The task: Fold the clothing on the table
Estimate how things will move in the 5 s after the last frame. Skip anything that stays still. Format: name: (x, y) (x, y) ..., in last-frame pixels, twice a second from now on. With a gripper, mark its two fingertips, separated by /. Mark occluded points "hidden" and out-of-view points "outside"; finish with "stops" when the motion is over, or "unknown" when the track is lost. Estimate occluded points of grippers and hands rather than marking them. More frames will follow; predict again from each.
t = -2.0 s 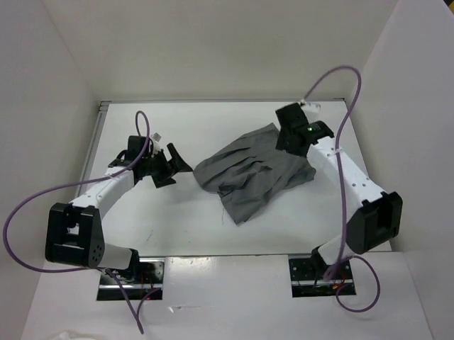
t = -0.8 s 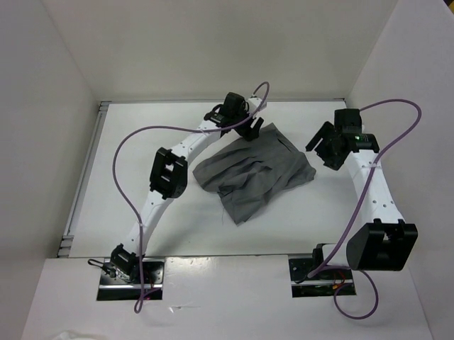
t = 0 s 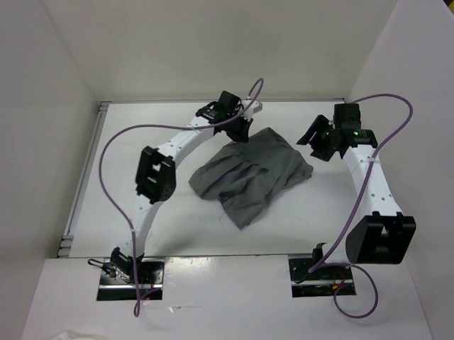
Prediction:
gray pleated skirt: (250, 175) (232, 187) (222, 180) (221, 179) (234, 154) (241, 150) (239, 174) (234, 177) (234, 177) (234, 177) (239, 180)
robot's left gripper: (247, 141)/(247, 141) (219, 152)/(219, 152) (196, 143)/(196, 143) (198, 142)/(198, 142) (198, 134)/(198, 134) (177, 150)/(177, 150) (184, 136)/(187, 135) (173, 127)/(186, 119) (183, 130)/(192, 126) (194, 136)/(199, 133) (205, 138)/(205, 138)
robot's right gripper: (299, 143)/(311, 153) (290, 148)/(301, 157) (279, 159)/(287, 165) (265, 157)/(267, 158) (280, 134)/(280, 134) (310, 131)/(310, 131) (281, 122)/(287, 124) (265, 124)/(277, 127) (253, 137)/(265, 139) (266, 129)/(277, 132) (279, 128)/(289, 132)

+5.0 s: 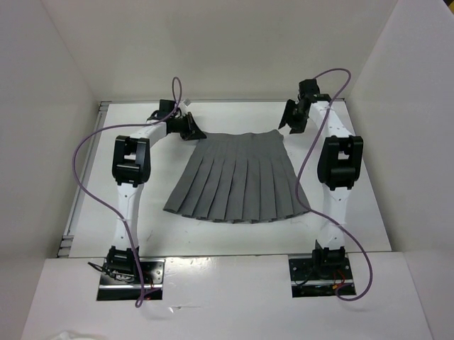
gray pleated skirt: (239, 180) (239, 180) (239, 180) (237, 170) (238, 105) (236, 111) (239, 179) (240, 181) (241, 175) (247, 169) (251, 167)
robot's left gripper: (205, 138)/(205, 138) (204, 138)/(204, 138) (204, 138)/(204, 138) (204, 139)/(204, 139) (191, 71)/(191, 71) (198, 133)/(198, 133) (189, 184)/(189, 184) (197, 151)/(197, 151) (205, 141)/(205, 141) (208, 128)/(218, 124) (184, 130)/(201, 124)
robot's right gripper: (279, 128)/(289, 132) (274, 132)/(282, 136) (271, 134)/(279, 137) (267, 138)/(267, 138) (284, 66)/(284, 66) (283, 138)/(283, 138) (279, 189)/(279, 189) (284, 171)/(284, 171) (286, 169)/(286, 169) (292, 158)/(294, 159) (280, 157)/(290, 160)

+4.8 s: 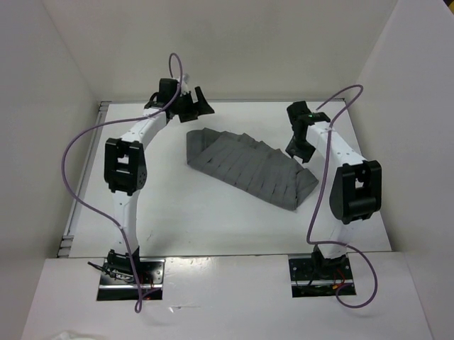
gray pleated skirt: (251, 167) (251, 167) (250, 162) (245, 153) (243, 151) (243, 154) (243, 158) stops
robot's left gripper: (198, 117)/(213, 112) (182, 157)/(198, 150) (182, 161)/(198, 154) (185, 160)/(201, 154) (185, 154)/(199, 145) (195, 149)/(206, 142) (213, 157)/(213, 157) (202, 160)/(202, 160) (202, 158)/(202, 158) (206, 151)/(206, 151) (207, 149)/(207, 149)
robot's right gripper: (294, 157)/(303, 162) (258, 160)/(267, 162) (259, 167)/(268, 169) (251, 150)/(261, 151) (253, 154)/(262, 155) (255, 155)/(264, 156) (255, 155)/(264, 156) (254, 143)/(254, 143) (230, 172)/(230, 172) (223, 176)/(223, 176) (255, 147)/(266, 151)

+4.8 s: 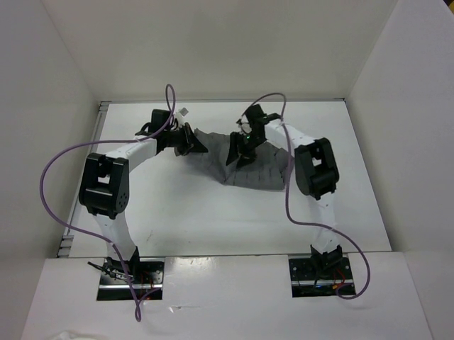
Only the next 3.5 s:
gray pleated skirt: (240, 161) (244, 161) (247, 161) (251, 162) (254, 162) (256, 161) stops
robot's left gripper: (207, 151)/(207, 151) (208, 145)/(208, 145) (233, 146)/(233, 146) (263, 167)/(265, 167) (277, 147)/(287, 147) (234, 137)/(245, 135) (211, 166)/(223, 163) (202, 174)/(215, 170)
robot's right gripper: (227, 164)/(237, 167) (275, 169)/(287, 175) (275, 173)/(275, 173) (273, 172)/(274, 172) (285, 164)/(290, 166) (279, 149)/(284, 152) (276, 177)/(280, 181) (292, 162)/(302, 171)

